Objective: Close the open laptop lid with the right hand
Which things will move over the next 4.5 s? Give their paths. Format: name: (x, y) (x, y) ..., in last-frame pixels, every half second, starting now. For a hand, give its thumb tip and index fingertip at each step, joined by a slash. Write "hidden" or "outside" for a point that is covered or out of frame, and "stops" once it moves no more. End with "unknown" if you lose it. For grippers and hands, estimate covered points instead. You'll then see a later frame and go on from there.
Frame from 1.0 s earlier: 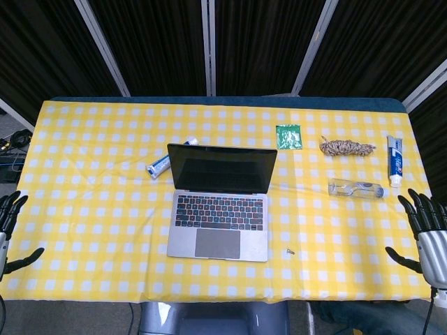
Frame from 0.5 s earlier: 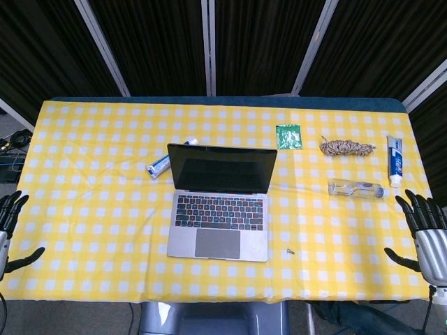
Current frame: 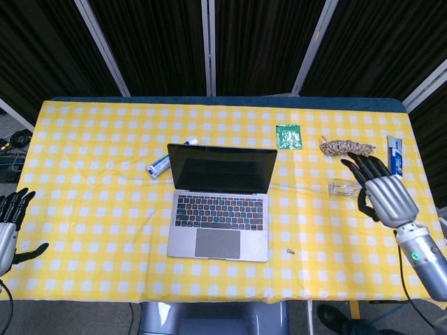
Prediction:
silver laptop: (219, 202) (219, 202) (219, 202) (219, 203) (218, 207) (215, 223) (214, 226) stops
left robot hand: (47, 245)/(34, 193) (44, 240)/(30, 189) (42, 239)/(27, 188) (41, 239)/(26, 188) (41, 239)/(27, 188) (43, 240)/(29, 188) (44, 240)/(31, 189) (46, 241)/(32, 190) stops
right robot hand: (363, 190)/(342, 161) (297, 156)/(274, 131) (263, 156)/(242, 136) (259, 162)/(240, 141) (254, 168)/(234, 147) (247, 196)/(223, 177) (247, 230)/(221, 217) (252, 242)/(231, 234) (255, 245)/(237, 236) (264, 225)/(237, 208)

